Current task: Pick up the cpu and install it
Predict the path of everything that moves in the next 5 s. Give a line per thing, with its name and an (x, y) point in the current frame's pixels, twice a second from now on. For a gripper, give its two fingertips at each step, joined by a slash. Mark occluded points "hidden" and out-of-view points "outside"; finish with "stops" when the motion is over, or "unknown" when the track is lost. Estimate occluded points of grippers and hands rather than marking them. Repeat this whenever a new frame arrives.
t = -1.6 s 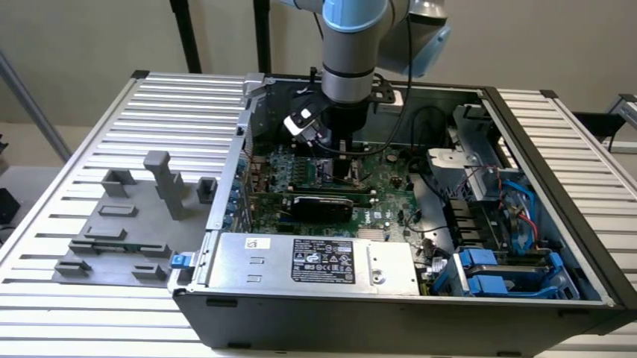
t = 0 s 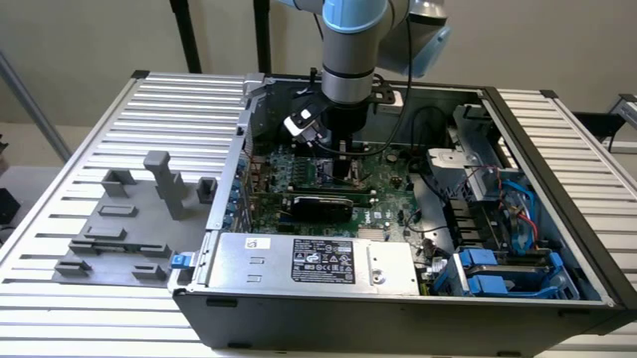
gripper: (338, 182)/(337, 165) (338, 182)/(338, 165) (338, 182)/(338, 165) (338, 183)/(338, 164) (339, 182)/(338, 162) (339, 178)/(339, 159) (339, 175)/(339, 162) (339, 171)/(339, 166) stops

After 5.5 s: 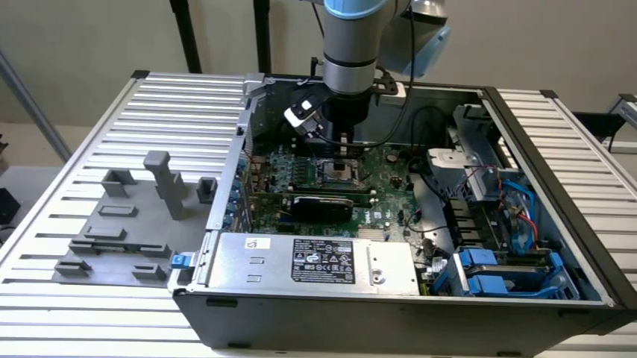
gripper: (339, 169)/(339, 168) (344, 167)/(344, 167) (354, 160)/(354, 160) (366, 153)/(366, 152) (379, 148)/(379, 148) (391, 148)/(391, 148) (395, 152)/(395, 151) (394, 156)/(394, 156) (388, 158)/(388, 157) (380, 158)/(380, 157) (370, 157)/(370, 157)

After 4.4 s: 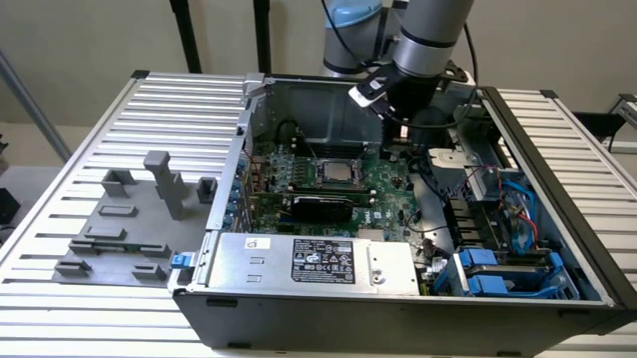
metal CPU socket load plate: (368, 166) (362, 165) (356, 163) (349, 167) (342, 170) stops
gripper: (382, 158)/(382, 157) (372, 157)/(372, 157) (361, 157)/(361, 157) (350, 157)/(350, 157) (338, 158)/(338, 157) (325, 158)/(325, 158) (312, 158)/(312, 158) stops

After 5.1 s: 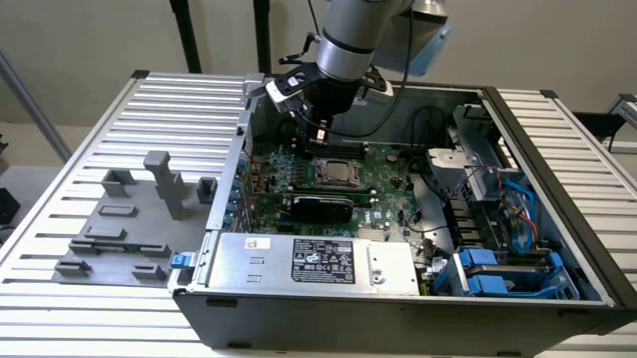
gripper: (307, 159)/(307, 158) (302, 159)/(302, 158) (299, 158)/(299, 158) (298, 156)/(298, 156) (298, 155)/(298, 155) (298, 153)/(298, 153) (299, 152)/(299, 152) (299, 150)/(299, 150) (298, 146)/(298, 146) stops

